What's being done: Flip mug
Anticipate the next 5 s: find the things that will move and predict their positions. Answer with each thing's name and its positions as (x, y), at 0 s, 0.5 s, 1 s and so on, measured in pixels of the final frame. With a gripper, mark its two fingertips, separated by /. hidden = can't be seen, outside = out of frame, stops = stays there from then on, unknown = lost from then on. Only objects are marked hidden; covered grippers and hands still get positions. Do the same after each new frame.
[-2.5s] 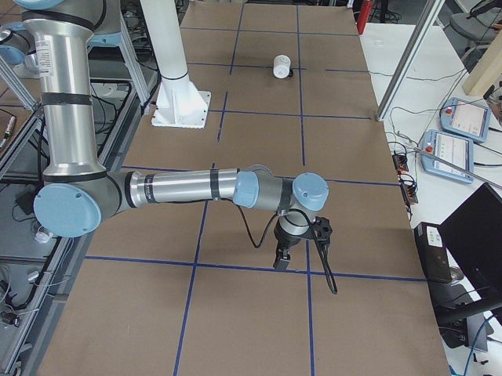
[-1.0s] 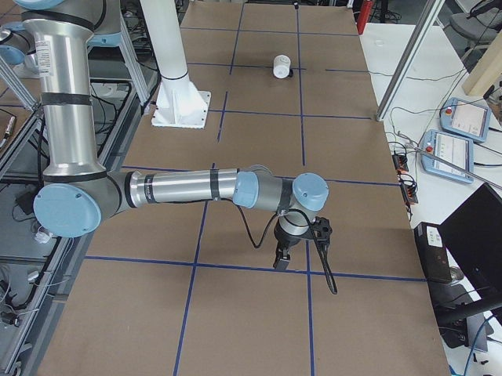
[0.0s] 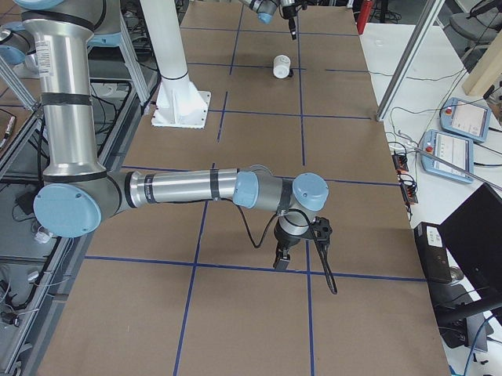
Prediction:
white mug with black handle: (282, 67) (282, 67) (282, 67) (282, 67) (282, 67) (281, 66) (280, 66) (278, 65) (283, 69) (291, 75) (293, 81)
robot's left gripper: (291, 44)/(291, 43) (286, 57)/(288, 54) (284, 62)/(286, 59) (282, 65)/(285, 61) (281, 66)/(283, 63) (281, 67)/(283, 64) (281, 64)/(281, 64) (278, 65)/(278, 64) (286, 68)/(286, 68) (296, 75)/(296, 74) (291, 90)/(291, 90)

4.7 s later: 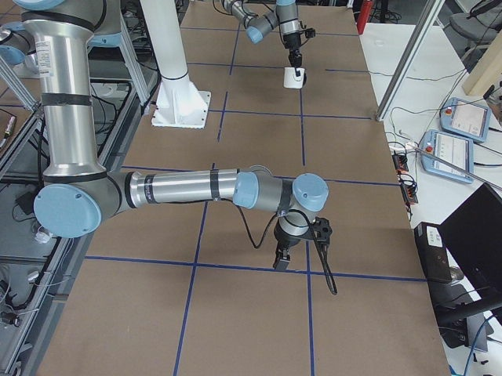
white mug with black handle: (294, 78) (291, 87) (287, 100) (287, 102) (286, 103) (284, 104) stops
robot's left gripper: (296, 78)/(296, 79) (290, 96)/(290, 96) (287, 106)/(287, 107) (286, 108)/(286, 109) (284, 109)/(284, 110) (282, 111)/(281, 112) (279, 112)/(279, 113) (280, 107)/(278, 117) (284, 98)/(281, 110) (294, 75)/(289, 86) (297, 60)/(292, 69)

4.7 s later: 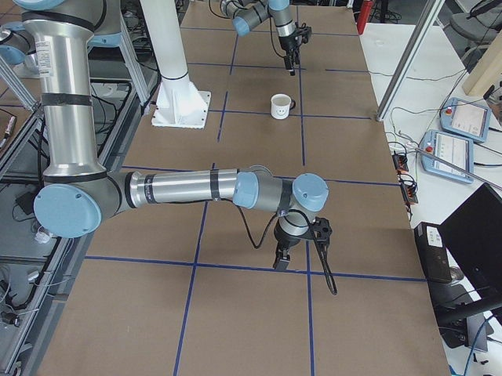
robot's left gripper: (295, 68)/(291, 78) (299, 56)/(294, 65) (306, 35)/(300, 43) (295, 15)/(292, 23) (289, 4)/(287, 11) outside/(285, 6) outside/(279, 5) (277, 0)/(276, 6) stops

